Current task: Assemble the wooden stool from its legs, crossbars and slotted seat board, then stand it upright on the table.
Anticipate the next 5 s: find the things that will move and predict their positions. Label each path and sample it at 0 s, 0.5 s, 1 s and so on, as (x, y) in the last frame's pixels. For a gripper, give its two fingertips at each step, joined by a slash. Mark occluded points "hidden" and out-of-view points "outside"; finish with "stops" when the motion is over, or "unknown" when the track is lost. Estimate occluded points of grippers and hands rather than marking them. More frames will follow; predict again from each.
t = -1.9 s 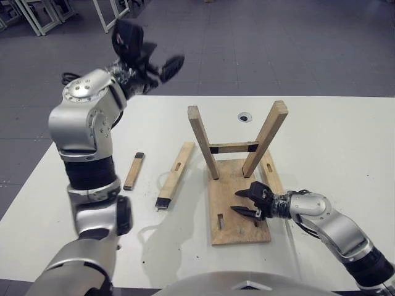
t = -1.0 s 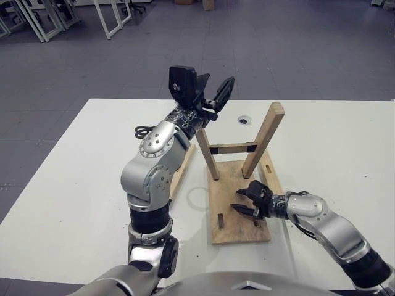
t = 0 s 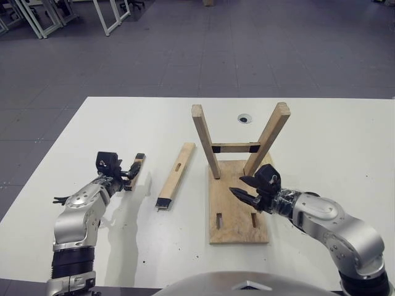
short black-tipped wooden crossbar: (134, 171) (137, 172) (150, 170) (178, 166) (203, 169) (205, 163) (230, 163) (278, 166) (285, 150) (279, 154) (298, 154)
slotted wooden leg: (272, 175) (272, 175) (272, 175) (272, 175) (272, 175) (272, 175) (272, 175) (272, 175) (271, 175) (273, 176) (291, 176)
left gripper: (120, 160)/(139, 162) (125, 171)/(141, 172) (140, 176)/(153, 178) (168, 173)/(180, 178) (193, 175)/(203, 182) (196, 171)/(208, 177) (190, 172)/(203, 176) (178, 177)/(193, 180) (179, 178)/(195, 180) stops
right gripper: (229, 188)/(239, 178) (228, 191)/(237, 181) (230, 185)/(239, 177) (229, 169)/(238, 165) (207, 157)/(215, 154) (201, 143)/(210, 139) (225, 139)/(234, 135) (274, 145)/(283, 141) (285, 129)/(293, 128) (277, 136)/(285, 135) (298, 137)/(305, 137)

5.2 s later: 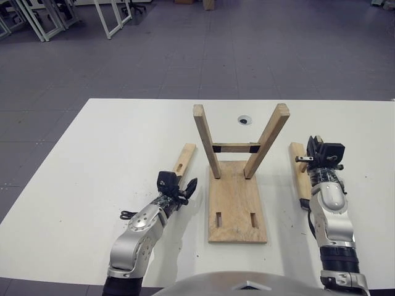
short black-tipped wooden crossbar: (310, 154) (312, 155) (312, 154) (312, 154) (311, 154) (309, 155) (316, 146) (351, 105) (316, 98) (261, 117) (252, 129)
slotted wooden leg: (177, 175) (177, 175) (173, 174) (169, 172) stops
slotted wooden leg: (302, 176) (303, 175) (303, 175) (303, 175) (303, 175) (302, 175) (304, 167) (317, 125) (271, 121) (217, 146) (210, 155)
left gripper: (181, 176)/(197, 178) (181, 175)/(197, 177) (182, 177)/(198, 179) (183, 181)/(199, 182) (183, 181)/(199, 182) (180, 183)/(197, 185) (183, 181)/(198, 183) (188, 174)/(198, 180) (213, 175)/(217, 183) (233, 175)/(235, 183) (233, 159)/(236, 163)
right gripper: (310, 136)/(318, 136) (321, 125)/(341, 126) (330, 89)/(356, 91) (335, 57)/(363, 59) (318, 94)/(344, 97) (294, 190)/(320, 190) (295, 182)/(315, 181) (312, 150)/(326, 151) (287, 162)/(299, 158) (251, 193)/(260, 181) (240, 199)/(247, 187)

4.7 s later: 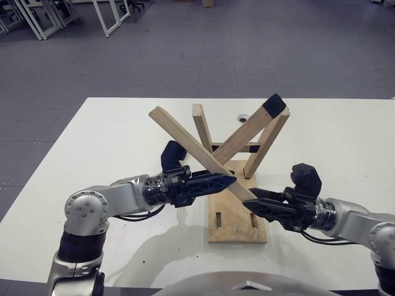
slotted wooden seat board: (236, 201) (236, 201) (236, 201) (236, 201) (236, 201) (236, 201) (237, 201) (239, 192) (241, 192) (243, 193) (244, 193)
short black-tipped wooden crossbar: (248, 130) (250, 127) (232, 117) (238, 166) (235, 174) (236, 177) (239, 192) (250, 195) (252, 198) (254, 200) (255, 202)
slotted wooden leg: (207, 160) (208, 152) (197, 147) (196, 178) (192, 182) (194, 184) (196, 196) (207, 194) (208, 194) stops
slotted wooden leg: (207, 141) (207, 141) (207, 141) (207, 141) (207, 141) (206, 142) (203, 143) (211, 134) (215, 133) (220, 131) (223, 130)
slotted wooden leg: (267, 141) (267, 141) (267, 141) (267, 141) (267, 141) (266, 140) (262, 137) (268, 131) (273, 132) (278, 133) (282, 134)
short black-tipped wooden crossbar: (236, 147) (236, 147) (236, 147) (236, 147) (236, 147) (235, 148) (232, 147) (239, 139) (244, 139) (248, 139) (252, 139)
left gripper: (234, 172)/(236, 179) (229, 153)/(234, 155) (216, 146)/(220, 147) (212, 175)/(220, 190) (210, 179)/(218, 196) (211, 180)/(219, 198) (215, 192)/(219, 211) (224, 190)/(227, 210) (216, 194)/(218, 214) (209, 198)/(209, 218) (200, 195)/(202, 216)
right gripper: (242, 202)/(249, 189) (242, 198)/(248, 186) (255, 198)/(254, 184) (254, 220)/(265, 203) (254, 224)/(267, 207) (255, 224)/(268, 206) (257, 221)/(270, 203) (257, 218)/(270, 200) (253, 217)/(264, 197) (250, 215)/(258, 194) (247, 214)/(254, 191)

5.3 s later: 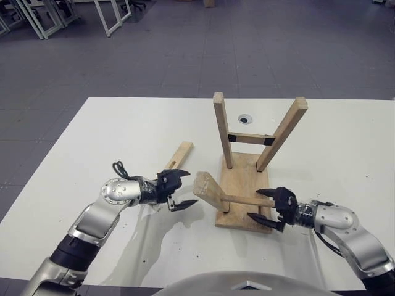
short black-tipped wooden crossbar: (255, 202) (255, 202) (255, 202) (255, 202) (255, 202) (255, 202) (255, 202) (255, 202) (254, 202) (251, 201) (244, 194)
slotted wooden leg: (169, 172) (169, 172) (169, 172) (193, 125) (219, 91) (255, 110) (260, 108) (302, 155) (325, 189) (312, 198) (289, 198)
slotted wooden leg: (211, 192) (211, 192) (211, 192) (211, 192) (211, 192) (211, 192) (211, 192) (211, 192) (211, 192) (207, 190) (203, 184)
slotted wooden leg: (281, 134) (281, 134) (281, 134) (281, 134) (281, 134) (281, 134) (281, 134) (281, 134) (282, 134) (281, 135) (274, 131)
left gripper: (191, 174)/(199, 200) (151, 176)/(170, 178) (156, 181)/(172, 186) (165, 155)/(179, 162) (180, 135)/(190, 144) (210, 144)/(218, 155) (214, 137)/(212, 146) (199, 171)/(209, 185) (191, 191)/(209, 208) (190, 189)/(209, 207) (187, 188)/(206, 204)
right gripper: (247, 213)/(256, 191) (257, 181)/(275, 165) (264, 177)/(283, 163) (258, 146)/(271, 140) (251, 120)/(257, 120) (237, 110)/(234, 114) (247, 102)/(246, 105) (283, 158)/(282, 150) (302, 200)/(300, 182) (288, 210)/(288, 189) (267, 209)/(268, 190)

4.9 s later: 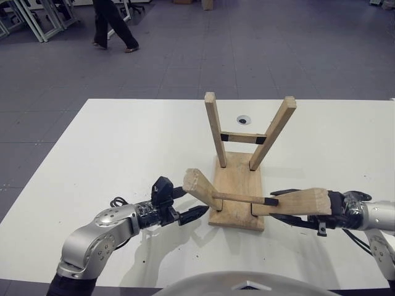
slotted wooden seat board: (238, 191) (237, 177) (238, 171) (238, 169) (238, 169) (237, 168) (236, 167) (236, 167) (236, 167) (235, 167) (232, 165)
short black-tipped wooden crossbar: (245, 199) (238, 174) (236, 165) (235, 163) (234, 162) (233, 161) (232, 161) stops
slotted wooden leg: (292, 203) (277, 181) (271, 172) (270, 170) (268, 169) (267, 168) (265, 167) (265, 166) (265, 166) (264, 166) (262, 162)
slotted wooden leg: (203, 189) (202, 162) (202, 151) (202, 149) (202, 148) (201, 146) stops
slotted wooden leg: (215, 129) (225, 116) (230, 110) (231, 108) (230, 107) (230, 107) (229, 107) (228, 107) (227, 107) (227, 107) (220, 106)
slotted wooden leg: (273, 133) (277, 124) (280, 120) (281, 119) (280, 119) (279, 118) (278, 117) (277, 117) (276, 117) (276, 117) (269, 114)
short black-tipped wooden crossbar: (244, 138) (249, 126) (254, 121) (254, 120) (254, 119) (253, 119) (252, 118) (251, 117) (251, 117) (251, 117) (244, 115)
left gripper: (190, 189)/(209, 207) (174, 181)/(194, 194) (166, 159)/(188, 172) (219, 131)/(244, 148) (238, 131)/(260, 145) (246, 138)/(261, 148) (202, 68)/(224, 71) (186, 58)/(211, 61) (210, 53)/(234, 53) (166, 93)/(186, 94) (166, 134)/(183, 138)
right gripper: (269, 214)/(270, 194) (257, 190)/(261, 174) (253, 181)/(259, 166) (251, 179)/(258, 164) (249, 178)/(256, 163) (248, 177)/(254, 162) (247, 176)/(253, 161) (247, 175)/(252, 160) (247, 175)/(252, 160) (246, 175)/(252, 160) (245, 172)/(250, 157)

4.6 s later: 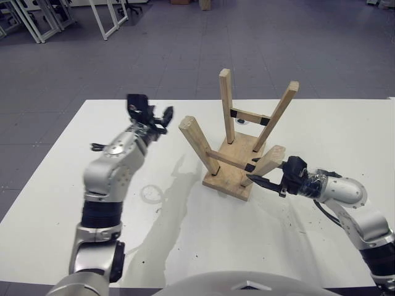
slotted wooden seat board: (235, 166) (231, 164) (226, 162) (227, 162) (228, 162) (229, 162) (230, 162) (230, 162) (230, 162) (228, 159) (225, 158)
short black-tipped wooden crossbar: (231, 160) (230, 159) (228, 157) (229, 157) (230, 157) (231, 157) (232, 157) (232, 157) (232, 157) (208, 143) (191, 133)
slotted wooden leg: (264, 166) (262, 161) (260, 157) (262, 156) (264, 156) (265, 156) (265, 157) (265, 157) (264, 157) (223, 154) (193, 151)
slotted wooden leg: (199, 145) (198, 146) (197, 146) (198, 146) (199, 147) (200, 147) (201, 145) (201, 145) (201, 144) (191, 127) (185, 115)
slotted wooden leg: (227, 107) (218, 106) (209, 105) (209, 105) (210, 105) (210, 104) (215, 104) (217, 104) (217, 104) (233, 103) (244, 104)
slotted wooden leg: (276, 117) (267, 113) (258, 109) (259, 108) (259, 108) (260, 107) (264, 109) (266, 109) (266, 109) (268, 122) (268, 132)
short black-tipped wooden crossbar: (251, 117) (242, 115) (233, 112) (234, 112) (234, 111) (235, 111) (239, 112) (240, 112) (240, 112) (247, 117) (251, 121)
left gripper: (154, 105)/(172, 107) (169, 141)/(186, 146) (184, 176)/(200, 186) (190, 175)/(206, 184) (195, 173)/(211, 182) (201, 171)/(217, 180) (201, 171)/(217, 181) (193, 176)/(208, 185) (177, 176)/(193, 183) (165, 167)/(179, 176) (179, 149)/(191, 166)
right gripper: (246, 175)/(252, 160) (245, 171)/(249, 156) (245, 168)/(247, 153) (260, 138)/(273, 128) (276, 108)/(298, 104) (291, 78)/(324, 80) (259, 88)/(287, 89) (284, 87)/(313, 83) (277, 147)/(297, 138) (240, 189)/(252, 174) (261, 191)/(273, 173)

